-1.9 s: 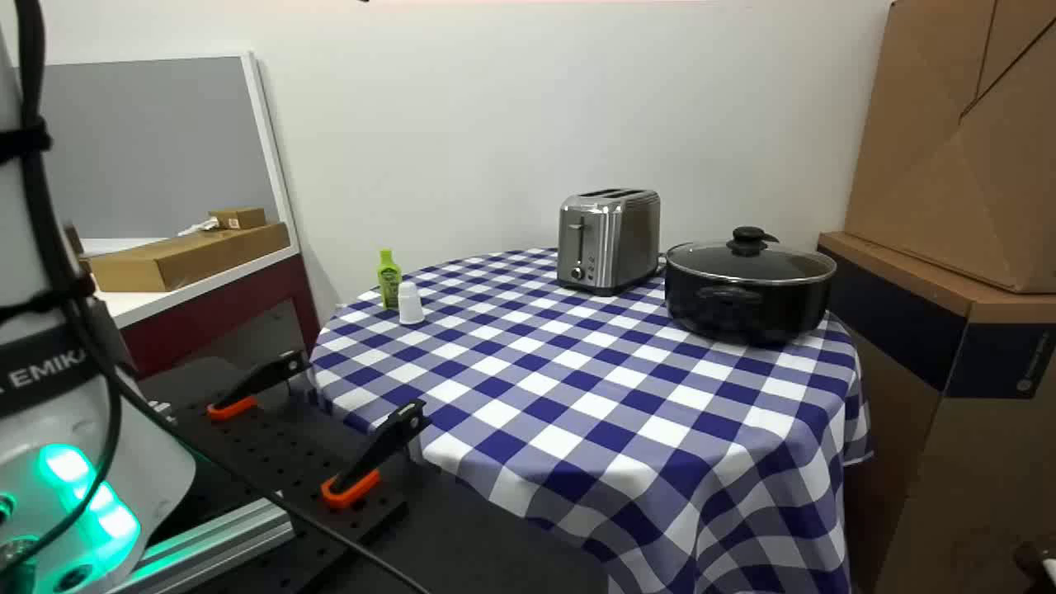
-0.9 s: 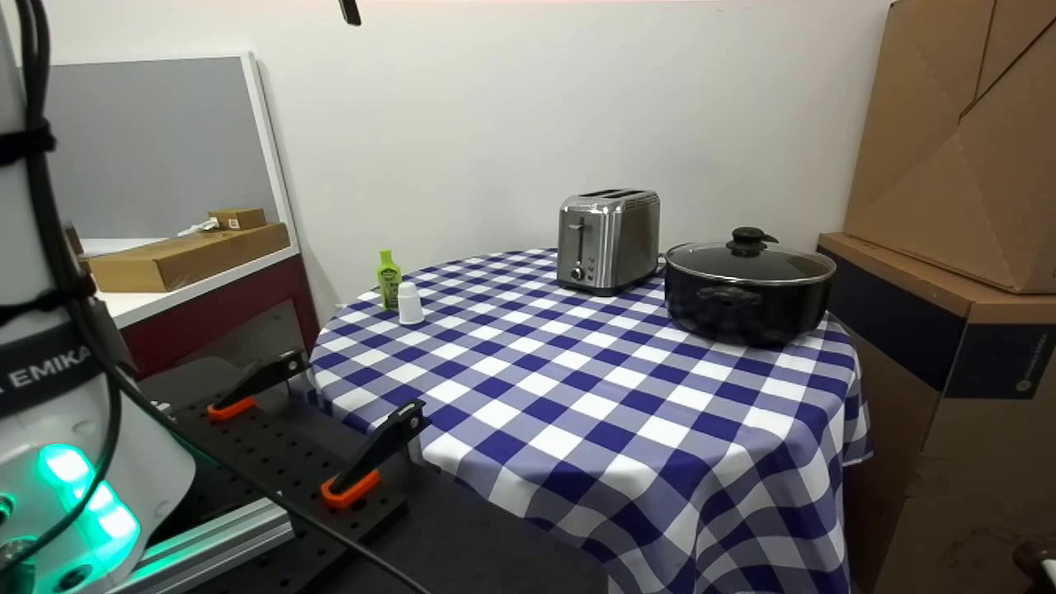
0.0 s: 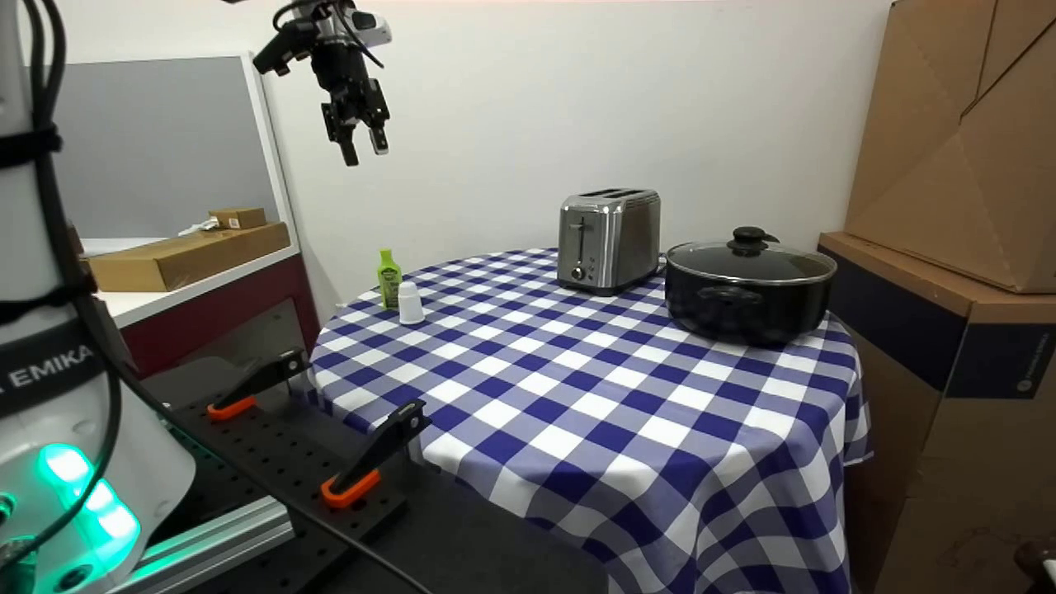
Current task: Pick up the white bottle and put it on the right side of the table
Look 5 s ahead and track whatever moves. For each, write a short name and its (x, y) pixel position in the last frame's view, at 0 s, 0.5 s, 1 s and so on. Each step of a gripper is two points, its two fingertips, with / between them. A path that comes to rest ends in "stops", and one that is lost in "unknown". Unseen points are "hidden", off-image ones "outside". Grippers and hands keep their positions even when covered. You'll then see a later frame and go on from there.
small white bottle: (409, 304) (409, 304) (409, 304) (412, 302) (417, 299) (419, 297) (426, 297) (434, 296) (440, 295) (446, 294) (455, 296)
gripper: (385, 155)/(358, 166) (396, 200)/(371, 202) (408, 239)/(387, 241) (408, 272)/(392, 274) (419, 290)/(405, 292) (423, 285)/(408, 285) (423, 296)/(413, 296) (426, 297)/(422, 297) (441, 293)/(430, 293) (454, 286)/(442, 287) (457, 288)/(451, 288)

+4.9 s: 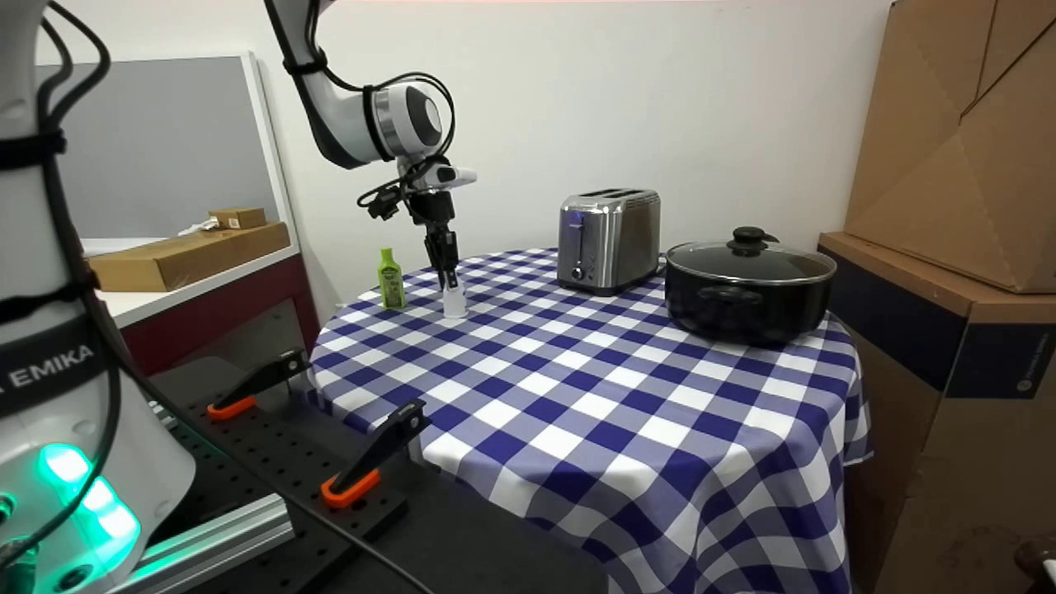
small white bottle: (454, 297) (464, 288) (486, 264) (519, 245) (551, 240) (587, 227) (608, 241) (614, 281) (620, 321) (604, 380) (598, 400)
gripper: (456, 289)/(450, 289) (463, 283)/(458, 282) (481, 253)/(477, 253) (517, 232)/(514, 232) (541, 231)/(542, 230) (581, 209)/(580, 208) (632, 215)/(628, 213) (642, 246)/(637, 240) (622, 304)/(617, 296) (604, 365)/(600, 356) (595, 388)/(593, 381)

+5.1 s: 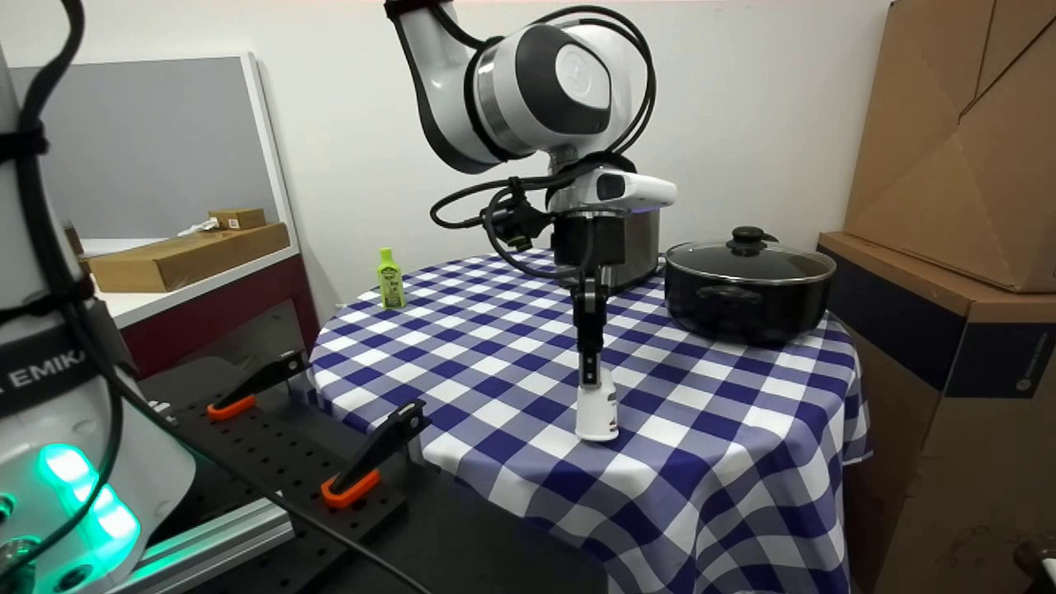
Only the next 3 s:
small white bottle: (597, 403) (614, 383) (638, 365) (627, 368) (616, 375) stops
gripper: (594, 387)/(593, 381) (604, 369)/(605, 363) (633, 349)/(634, 341) (625, 351)/(628, 340) (605, 367)/(613, 350) (597, 375)/(619, 337) (558, 305)/(566, 278)

